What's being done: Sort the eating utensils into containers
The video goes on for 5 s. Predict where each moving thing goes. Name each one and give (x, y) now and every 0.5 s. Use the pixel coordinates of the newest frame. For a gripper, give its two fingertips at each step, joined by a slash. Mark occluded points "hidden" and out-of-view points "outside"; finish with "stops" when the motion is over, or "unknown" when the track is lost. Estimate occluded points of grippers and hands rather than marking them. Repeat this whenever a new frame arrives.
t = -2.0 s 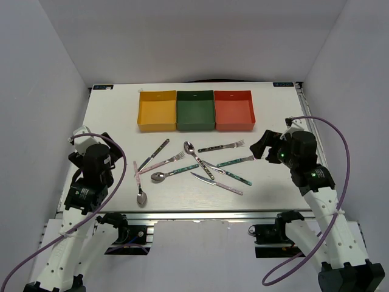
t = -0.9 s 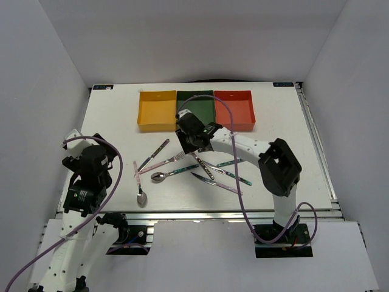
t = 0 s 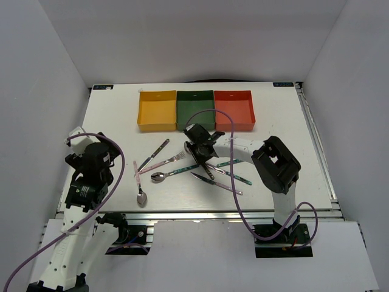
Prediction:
spoon with black handle: (198, 159) (198, 159) (192, 128) (196, 105) (192, 111) stops
spoon with green handle: (173, 173) (173, 173) (173, 173) (173, 173) (173, 173) (173, 173) (171, 168) (171, 171) (177, 124) (186, 102) (194, 107)
robot's right gripper: (198, 162)/(202, 159) (199, 160)/(200, 159) (192, 133)/(194, 133) (197, 103)/(198, 102) (192, 110)/(204, 101) (177, 168)/(179, 154) (175, 171)/(175, 164) (175, 172)/(175, 170) (174, 130)/(174, 128) (194, 104)/(195, 103) (189, 101)/(202, 90)

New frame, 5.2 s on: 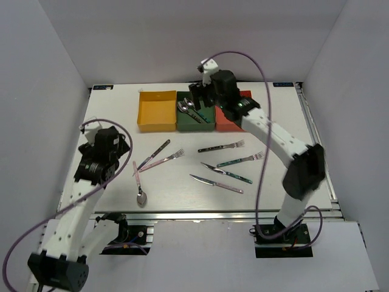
spoon with pink handle: (139, 186) (139, 186) (140, 184) (149, 182) (162, 180) (170, 176) (186, 135) (199, 102) (196, 105) (193, 110) (194, 111)
robot's left gripper: (100, 156)/(119, 144) (128, 180)/(139, 174) (134, 177)/(137, 176) (143, 178)/(145, 177) (159, 167)/(161, 165) (167, 167)/(169, 166) (142, 150)/(160, 145) (144, 154)/(162, 154) (145, 153)/(162, 153) (142, 153)/(159, 152) (129, 153)/(148, 147)
robot's right gripper: (193, 98)/(211, 89) (202, 150)/(214, 143) (199, 153)/(212, 146) (184, 160)/(195, 154) (163, 155)/(174, 154) (161, 155)/(162, 155) (174, 94)/(175, 93) (201, 73)/(201, 73) (191, 86)/(193, 84) (190, 76)/(204, 69) (223, 116)/(243, 116)

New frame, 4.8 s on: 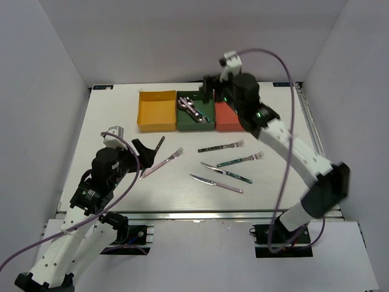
fork with green handle: (241, 160) (241, 160) (241, 160) (241, 160) (240, 158) (241, 158) (232, 114) (225, 96) (228, 106) (230, 112) (230, 112)
robot's left gripper: (136, 154)/(154, 151) (126, 153)/(147, 147) (125, 152)/(145, 146) (125, 152)/(146, 146) (126, 152)/(146, 147) (126, 152)/(146, 147) (125, 151)/(145, 146) (126, 152)/(147, 147) (128, 153)/(148, 148) (143, 147)/(162, 144) (207, 133)/(220, 142)
robot's right gripper: (201, 87)/(221, 81) (231, 140)/(249, 143) (233, 145)/(243, 152) (231, 157)/(238, 164) (232, 158)/(235, 161) (234, 160)/(235, 161) (232, 115)/(234, 116) (225, 98)/(227, 97) (234, 109)/(239, 105) (235, 98)/(255, 94) (241, 139)/(259, 138)

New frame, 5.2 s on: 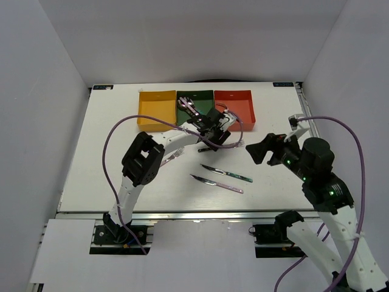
fork with black handle: (222, 147) (221, 144) (228, 145) (247, 144) (251, 147) (240, 105) (234, 95) (234, 102) (233, 104) (228, 106) (226, 106)
robot's left gripper: (207, 138)/(217, 147) (215, 146)/(217, 148) (223, 149)/(224, 151) (241, 150)/(243, 152) (246, 153)/(248, 156) (190, 132)/(212, 138) (135, 150)/(158, 151) (137, 150)/(161, 152) (138, 150)/(161, 152) (139, 150)/(162, 151) (141, 148)/(164, 150)
robot's right gripper: (246, 146)/(264, 143) (245, 151)/(262, 148) (242, 156)/(255, 160) (249, 142)/(256, 151) (245, 143)/(245, 143) (233, 100)/(234, 100) (230, 90)/(231, 89) (233, 103)/(236, 101) (231, 96)/(234, 93) (229, 98)/(243, 88) (225, 100)/(231, 95)

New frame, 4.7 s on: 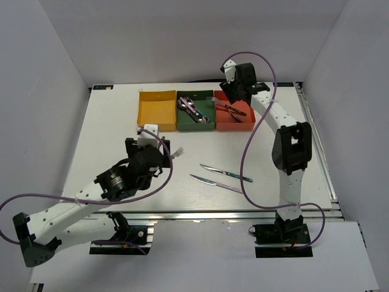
fork with black handle: (226, 106) (226, 106) (226, 105) (226, 104) (227, 106) (231, 108) (234, 111) stops
robot's left gripper: (142, 148)/(165, 149) (140, 149)/(163, 151) (144, 150)/(167, 154) (146, 151)/(169, 155) (148, 151)/(170, 156) (147, 151)/(170, 156) (148, 151)/(170, 156) (158, 152)/(177, 160) (161, 148)/(173, 154) (157, 164)/(168, 167) (162, 168)/(167, 169)
robot's right gripper: (230, 97)/(240, 90) (223, 106)/(229, 101) (222, 109)/(226, 105) (222, 105)/(227, 100) (224, 107)/(225, 105) (229, 106)/(231, 104) (230, 111)/(238, 103) (233, 95)/(252, 90) (226, 137)/(241, 133) (227, 138)/(241, 134) (224, 140)/(238, 136)

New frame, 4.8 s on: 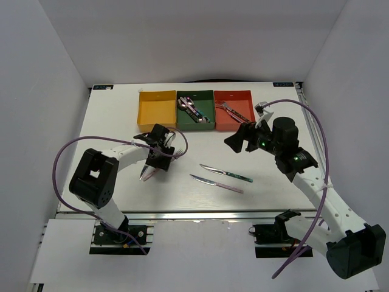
fork with pink handle: (163, 165) (176, 161) (189, 157) (200, 149) (209, 106) (220, 93) (229, 108) (232, 111) stops
knife with green handle: (227, 173) (227, 173) (227, 173) (227, 173) (227, 173) (227, 173) (227, 173) (227, 173) (227, 173) (229, 170) (215, 162)
robot's left gripper: (157, 167)/(167, 170) (168, 170)/(170, 170) (189, 158)/(191, 158) (199, 155)/(201, 156) (180, 146)/(198, 149) (144, 150)/(165, 152) (144, 151)/(165, 154) (139, 151)/(160, 152) (127, 152)/(149, 150) (129, 153)/(151, 151) (132, 153)/(154, 152)
robot's right gripper: (225, 140)/(239, 135) (221, 146)/(234, 143) (206, 156)/(215, 157) (193, 143)/(201, 145) (199, 124)/(199, 124) (219, 91)/(219, 91) (230, 108)/(233, 105) (227, 104)/(242, 95) (226, 161)/(234, 154) (228, 177)/(235, 170) (233, 169)/(233, 169)

